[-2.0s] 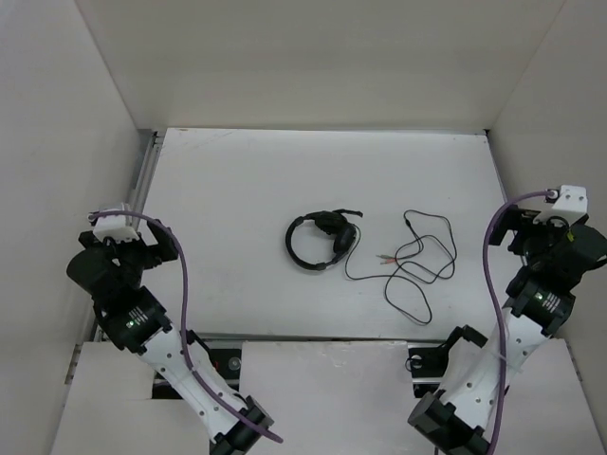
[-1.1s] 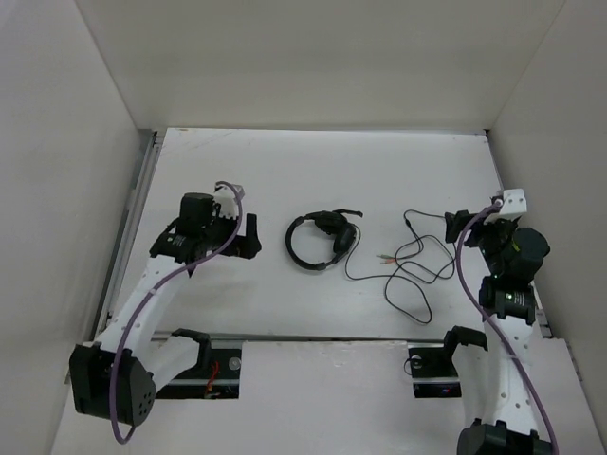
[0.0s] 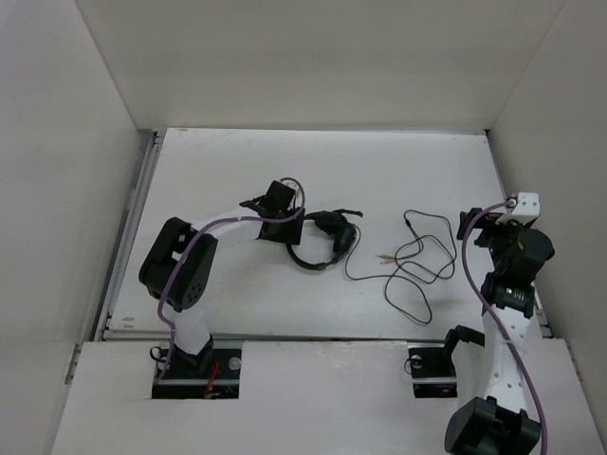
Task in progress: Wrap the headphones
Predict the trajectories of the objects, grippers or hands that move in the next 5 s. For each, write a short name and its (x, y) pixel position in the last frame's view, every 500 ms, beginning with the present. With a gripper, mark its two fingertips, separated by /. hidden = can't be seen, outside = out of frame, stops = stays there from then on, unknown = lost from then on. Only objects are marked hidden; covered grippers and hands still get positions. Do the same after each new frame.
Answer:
black wired headphones: (323, 239) (325, 241) (326, 213) (321, 150) (319, 126) (295, 79) (277, 64) (266, 67) (279, 109) (326, 174) (341, 184)
robot's left gripper: (279, 238)/(297, 241) (290, 239)/(293, 240) (290, 220)/(293, 221) (278, 132)/(282, 133) (274, 112)/(277, 113) (244, 69)/(248, 69) (231, 65)/(235, 65) (216, 62)/(220, 61) (231, 114)/(235, 114) (293, 159)/(296, 161) (299, 154)/(302, 156)
robot's right gripper: (462, 211)/(498, 212) (469, 210)/(505, 213) (441, 205)/(472, 200) (367, 186)/(386, 169) (336, 174)/(353, 157) (325, 196)/(338, 183) (310, 209)/(318, 196) (302, 227)/(302, 227) (357, 148)/(357, 148) (385, 77)/(385, 77) (404, 87)/(404, 87)

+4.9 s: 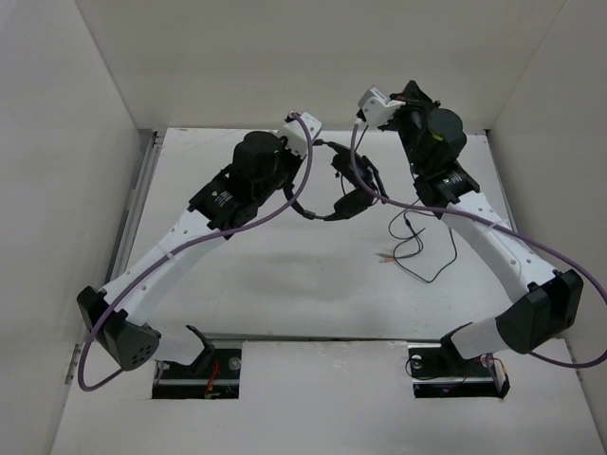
black wired headphones: (335, 180) (361, 197) (374, 198) (376, 185) (376, 167) (373, 125) (337, 65) (307, 42) (294, 67) (322, 141) (332, 157)
robot's left gripper: (295, 154)/(298, 156) (325, 166)/(328, 168) (342, 161)/(345, 164) (344, 147)/(346, 150) (342, 130)/(345, 133) (327, 92)/(331, 94) (283, 44)/(287, 46) (235, 17)/(240, 18) (228, 51)/(232, 51) (274, 118)/(277, 120) (289, 139)/(292, 141)
robot's right gripper: (408, 81)/(408, 81) (386, 85)/(386, 85) (385, 97)/(385, 97) (372, 118)/(372, 118) (346, 158)/(346, 158) (336, 180)/(337, 180) (325, 197)/(323, 195) (311, 223)/(311, 223) (323, 201)/(323, 201) (339, 145)/(339, 145) (361, 125)/(361, 125)

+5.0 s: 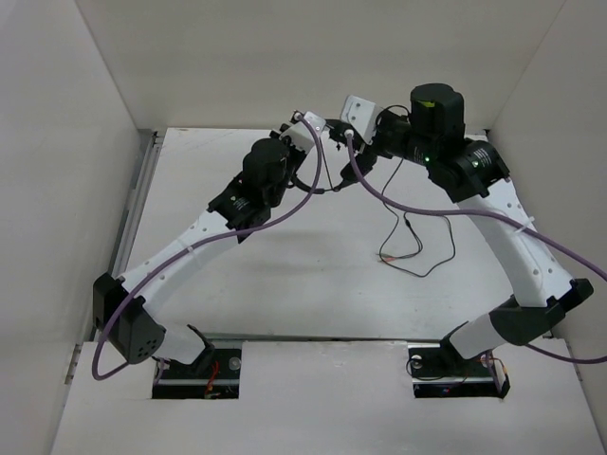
black wired headphones: (332, 155) (336, 173) (329, 192) (328, 197) (341, 203) (365, 200) (371, 197) (373, 165) (358, 110) (306, 61) (294, 92)
robot's left gripper: (289, 139)/(292, 141) (292, 154)/(295, 156) (289, 170)/(292, 172) (286, 176)/(289, 178) (301, 178)/(304, 180) (330, 169)/(333, 172) (336, 163)/(339, 166) (339, 129)/(342, 132) (312, 78)/(316, 81) (239, 41)/(243, 42) (237, 71)/(241, 72)
robot's right gripper: (361, 125)/(361, 125) (345, 156)/(345, 156) (346, 191)/(346, 191) (363, 162)/(363, 162) (350, 133)/(350, 133) (356, 127)/(356, 127) (368, 131)/(369, 131) (355, 156)/(357, 153) (322, 195)/(322, 191) (308, 232)/(308, 232) (303, 201)/(303, 201)

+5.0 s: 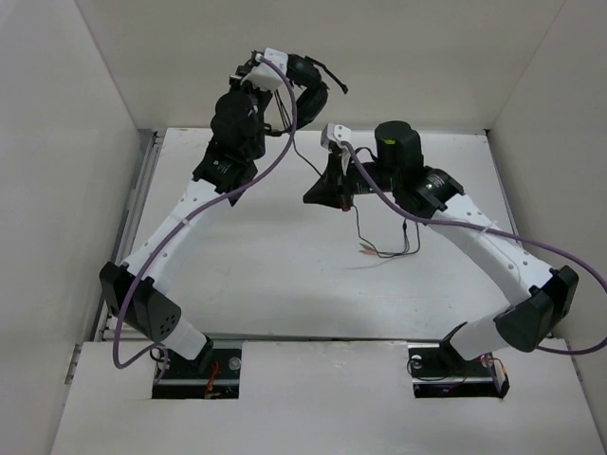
black wired headphones: (294, 93) (307, 131) (330, 165) (343, 186) (352, 192) (346, 170) (324, 109) (285, 58) (273, 51) (275, 75) (312, 131)
robot's left gripper: (238, 74)/(242, 75) (255, 107)/(259, 109) (285, 137)/(288, 139) (308, 160)/(311, 162) (323, 158)/(326, 161) (314, 136)/(317, 138) (289, 84)/(293, 86) (224, 46)/(228, 46) (208, 42)/(212, 42) (212, 58)/(217, 59) (270, 120)/(273, 121)
robot's right gripper: (303, 199)/(303, 199) (331, 155)/(331, 155) (358, 103)/(358, 103) (355, 97)/(355, 97) (353, 112)/(354, 112) (339, 145)/(340, 143) (311, 182)/(312, 178) (300, 200)/(300, 199) (305, 205)/(305, 205) (315, 169)/(315, 169) (339, 132)/(339, 132)

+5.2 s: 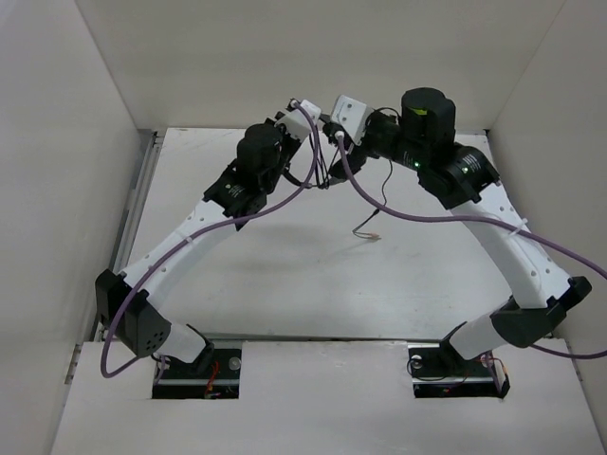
black wired headphones: (328, 154) (336, 164) (355, 168) (373, 184) (374, 171) (368, 132) (348, 85) (322, 64) (311, 88) (324, 138) (337, 156)
robot's left gripper: (282, 127)/(285, 129) (294, 136)/(297, 138) (316, 135)/(319, 137) (346, 152)/(349, 155) (346, 133)/(349, 136) (332, 91)/(336, 94) (285, 42)/(290, 44) (256, 36)/(261, 37) (248, 64)/(252, 65) (277, 107)/(280, 110) (298, 125)/(301, 128)
robot's right gripper: (347, 122)/(347, 122) (366, 106)/(366, 106) (357, 100)/(357, 100) (366, 100)/(368, 97) (349, 148)/(350, 145) (332, 172)/(332, 167) (319, 203)/(318, 199) (304, 214)/(303, 213) (316, 167)/(317, 166) (358, 118)/(359, 116) (353, 109)/(353, 108)

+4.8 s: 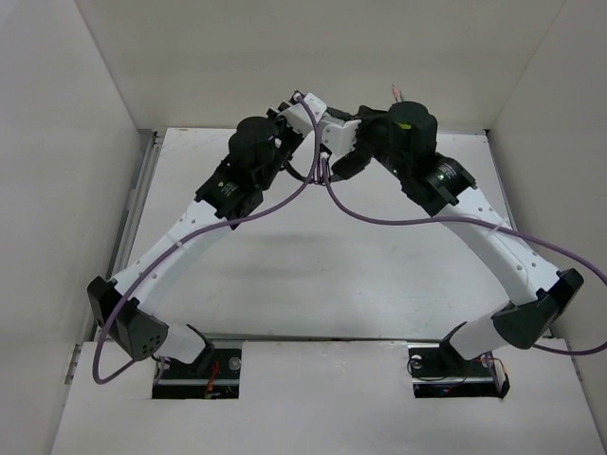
black wired headphones: (331, 146) (342, 167) (346, 197) (343, 202) (332, 192) (330, 209) (331, 205) (331, 199) stops
robot's left gripper: (289, 116)/(292, 118) (306, 134)/(309, 137) (322, 171)/(324, 174) (318, 169)/(321, 172) (305, 162)/(307, 164) (297, 187)/(300, 189) (300, 190)/(303, 192) (301, 188)/(303, 188) (296, 184)/(305, 187) (285, 148)/(307, 156) (143, 184)/(185, 181)
robot's right gripper: (361, 108)/(361, 106) (348, 112)/(349, 111) (357, 126)/(359, 119) (358, 168)/(359, 161) (368, 184)/(370, 177) (390, 183)/(395, 176) (410, 168)/(418, 161) (415, 172)/(423, 165) (418, 172)/(426, 165) (418, 182)/(428, 174) (442, 194)/(473, 185)

